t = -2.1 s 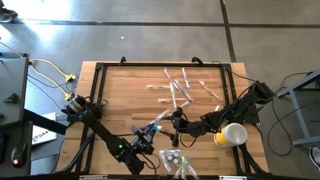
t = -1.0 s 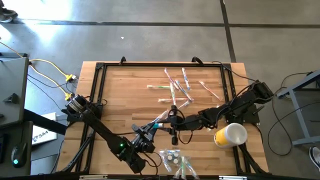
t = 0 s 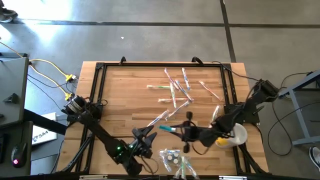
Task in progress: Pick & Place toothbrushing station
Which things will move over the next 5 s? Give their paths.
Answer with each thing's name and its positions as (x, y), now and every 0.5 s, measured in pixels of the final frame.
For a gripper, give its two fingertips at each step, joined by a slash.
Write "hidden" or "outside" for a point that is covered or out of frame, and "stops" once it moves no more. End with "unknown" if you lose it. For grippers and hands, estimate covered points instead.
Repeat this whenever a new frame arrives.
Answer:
teal toothpaste tube: (167, 129) (181, 149) (185, 155) (181, 156) (176, 155) (175, 154) (174, 153) (175, 153) (175, 153) (176, 151) (177, 149)
robot's left gripper: (154, 127)/(157, 133) (148, 135)/(151, 142) stops
robot's right gripper: (170, 131)/(170, 127) (187, 156)/(186, 152) (189, 157)/(188, 153) (185, 160)/(184, 157) (180, 155)/(179, 151) (179, 155)/(178, 152) (179, 153)/(178, 150) (181, 153)/(179, 150) (180, 153)/(179, 149) (181, 153)/(180, 149) (179, 150)/(178, 147)

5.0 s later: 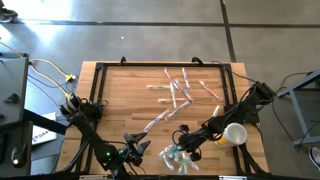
robot's left gripper: (147, 134)/(150, 141) (147, 133)/(150, 141) (147, 133)/(150, 141) (148, 135)/(150, 143) (138, 119)/(140, 131) (134, 108)/(137, 119) (145, 109)/(147, 119) (145, 115)/(146, 125) (146, 116)/(148, 126) (146, 114)/(149, 124) (153, 115)/(155, 125)
robot's right gripper: (179, 150)/(178, 147) (177, 152)/(176, 149) (175, 154)/(173, 149) (177, 156)/(175, 150) (185, 143)/(184, 139) (189, 121)/(189, 120) (189, 122)/(189, 122) (182, 126)/(182, 126) (180, 129)/(180, 129) stops

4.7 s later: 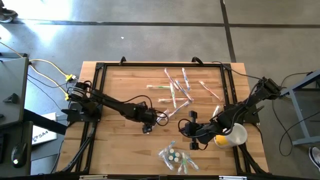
wrapped blue toothbrush: (158, 122) (158, 121) (157, 121) (157, 121) (157, 121) (156, 121) (155, 120) (149, 119) (149, 131) (152, 134) (155, 131)
robot's left gripper: (149, 112)/(151, 123) (152, 114)/(155, 124) (152, 115)/(155, 125) (152, 115)/(156, 125) (153, 117)/(156, 126) (152, 120)/(153, 125) (152, 117)/(152, 117) (152, 117)/(152, 117) (154, 132)/(154, 133) (157, 136)/(157, 136) (161, 129)/(161, 129)
robot's right gripper: (179, 131)/(179, 131) (180, 131)/(180, 131) (180, 131)/(180, 131) (180, 131)/(180, 131) (181, 131)/(181, 130) (181, 131)/(181, 130) (180, 129)/(180, 129) (176, 123)/(176, 123) (170, 136)/(170, 135) (170, 140)/(169, 130) (166, 137)/(164, 127)

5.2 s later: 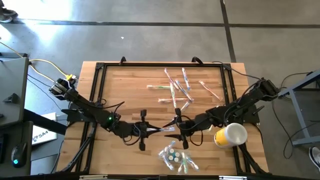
wrapped blue toothbrush: (155, 129) (157, 130) (158, 130) (179, 142) (189, 152) (189, 155) (186, 157) (183, 158) stops
robot's left gripper: (161, 129)/(161, 130) (161, 129)/(161, 129) (161, 127)/(160, 132) (159, 124)/(159, 135) (157, 123)/(157, 134) (154, 123)/(154, 133) stops
robot's right gripper: (165, 136)/(163, 128) (163, 131)/(163, 130) (163, 132)/(163, 131) (182, 142)/(182, 141) (193, 151)/(193, 150) (191, 150)/(191, 149) (188, 152)/(188, 152) (187, 152)/(187, 150) (190, 154)/(189, 147) (199, 142)/(199, 136) (197, 109)/(198, 104)

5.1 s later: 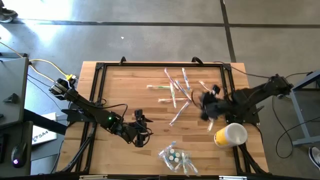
wrapped pink toothbrush: (210, 91) (210, 91) (210, 91) (210, 91) (210, 92) (210, 93) (210, 93) (200, 101) (191, 125) (187, 127) (183, 129)
robot's left gripper: (153, 122)/(153, 133) (151, 121)/(152, 132) (151, 121)/(152, 132) (151, 121)/(152, 132) (151, 121)/(152, 132) (150, 120)/(152, 130) (151, 119)/(152, 129) (163, 118)/(164, 130) (171, 119)/(171, 131) (175, 122)/(174, 133) (178, 122)/(176, 134)
robot's right gripper: (196, 101)/(198, 97) (201, 87)/(205, 84) (205, 85)/(209, 83) (206, 87)/(210, 85) (206, 90)/(209, 88) (205, 89)/(206, 88) (205, 89)/(205, 89) (193, 99)/(193, 98) (183, 125)/(183, 125) (177, 132)/(177, 132) (175, 131)/(175, 131)

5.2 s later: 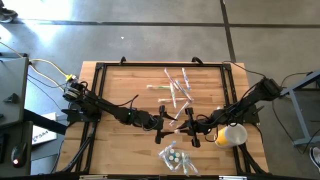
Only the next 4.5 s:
wrapped pink toothbrush: (182, 129) (180, 127) (178, 126) (176, 127) (173, 128) (169, 135) (165, 144) (161, 152) stops
robot's left gripper: (178, 122)/(176, 134) (178, 125)/(176, 136) (178, 126)/(176, 134) (177, 130)/(177, 131) (176, 131)/(176, 132) (166, 143)/(166, 144) (156, 159)/(156, 160) (161, 162)/(161, 163) (164, 155)/(163, 156) (161, 152)/(161, 153)
robot's right gripper: (175, 131)/(175, 131) (174, 129)/(174, 129) (172, 126)/(172, 126) (172, 127)/(172, 127) (173, 127)/(173, 117) (178, 128)/(180, 117) (178, 129)/(180, 118) (178, 129)/(180, 119) stops

